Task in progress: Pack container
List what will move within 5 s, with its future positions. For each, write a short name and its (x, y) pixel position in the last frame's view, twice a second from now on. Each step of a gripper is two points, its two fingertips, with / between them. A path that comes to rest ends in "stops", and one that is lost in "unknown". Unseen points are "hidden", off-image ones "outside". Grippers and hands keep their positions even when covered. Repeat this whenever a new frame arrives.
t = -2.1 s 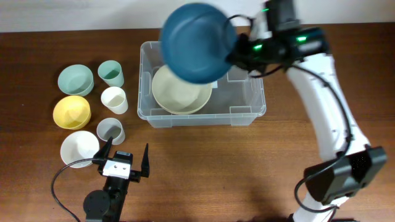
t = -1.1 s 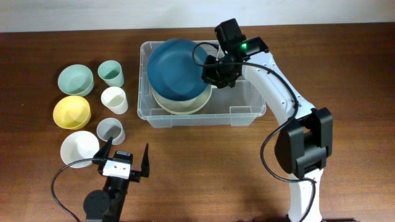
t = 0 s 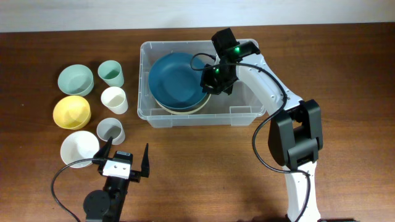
robot's right gripper: (203, 91)/(203, 91) (206, 91)/(207, 92) (204, 90)/(209, 93) (207, 92)/(208, 93) (209, 92)/(209, 92) (209, 92)/(209, 92) (212, 89)/(212, 89) (208, 88)/(214, 91) (204, 87)/(217, 94) (209, 69)/(230, 77) (247, 34)/(279, 42)

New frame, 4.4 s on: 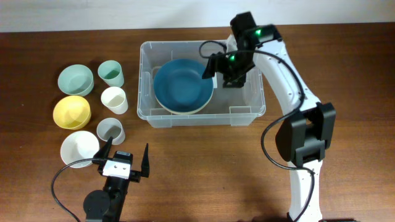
robot's left gripper: (113, 138)/(146, 145) (113, 138)/(146, 145) (113, 138)/(146, 145) (113, 138)/(146, 145) (113, 138)/(146, 145) (113, 138)/(146, 145) (113, 138)/(146, 145) (113, 138)/(146, 145) (111, 136)/(146, 143) (83, 115)/(124, 119) (100, 78)/(134, 88)
robot's right gripper: (204, 76)/(223, 84) (238, 38)/(269, 46) (277, 41)/(314, 48) (328, 112)/(367, 128) (352, 136)/(384, 162) stops

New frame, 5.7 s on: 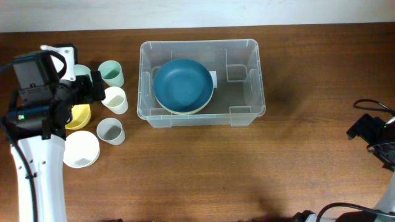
small white bowl: (80, 149) (80, 149) (80, 149) (80, 149) (80, 149) (80, 149) (80, 149) (81, 149) (76, 146) (62, 139) (54, 83)
robot's left gripper: (62, 83)/(99, 79) (33, 126)/(59, 99) (50, 155)/(77, 129) (47, 167)/(69, 141) (57, 171)/(76, 145) (60, 173)/(80, 148) (62, 171)/(80, 151) (68, 163)/(73, 157) (71, 163)/(72, 162) (52, 157)/(52, 156) (13, 110)/(13, 109)

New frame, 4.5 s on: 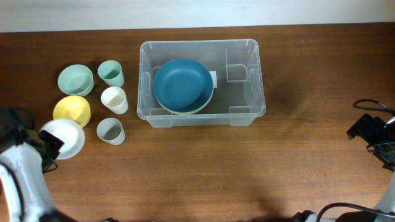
small white bowl: (62, 139) (54, 83) (132, 47) (225, 54) (234, 73) (231, 86) (235, 93) (232, 94) (230, 97) stops
robot's left gripper: (52, 157)/(52, 156) (13, 110)/(13, 109) (135, 37)/(135, 37) (216, 56)/(216, 56) (217, 72)/(218, 72) (215, 82)/(217, 82) (219, 85)/(222, 85) (217, 84)/(221, 85) (216, 83)/(223, 84) (215, 72)/(231, 76) (170, 29)/(206, 36)

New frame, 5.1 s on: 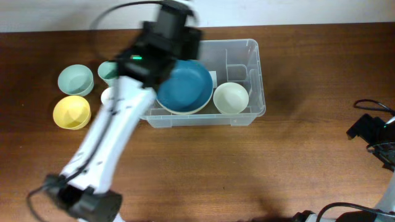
small yellow bowl: (72, 112) (72, 112) (72, 112) (72, 112) (72, 112) (72, 112) (72, 112) (72, 112) (74, 112) (78, 113) (60, 115)
robot's left gripper: (145, 31)/(182, 35) (45, 87)/(76, 65) (63, 126)/(80, 101) (66, 138)/(80, 112) (68, 145)/(81, 119) (72, 138)/(78, 125) (71, 136)/(77, 124) (72, 134)/(77, 122) (74, 130)/(76, 126) (75, 127)/(75, 127) (56, 140)/(56, 140)

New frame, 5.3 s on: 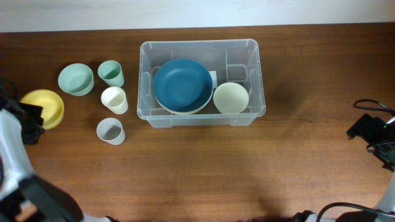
small yellow bowl: (42, 109) (62, 46) (184, 37) (236, 64) (235, 80) (233, 88) (232, 89) (233, 89) (232, 92) (232, 94) (232, 96)
robot's left gripper: (38, 128)/(38, 128) (62, 62)/(62, 62) (188, 44)/(188, 44) (222, 67)/(222, 67) (220, 81)/(220, 81) (216, 89)/(216, 89) (215, 89)/(217, 89) (216, 90)/(218, 90) (216, 92)/(218, 92) stops

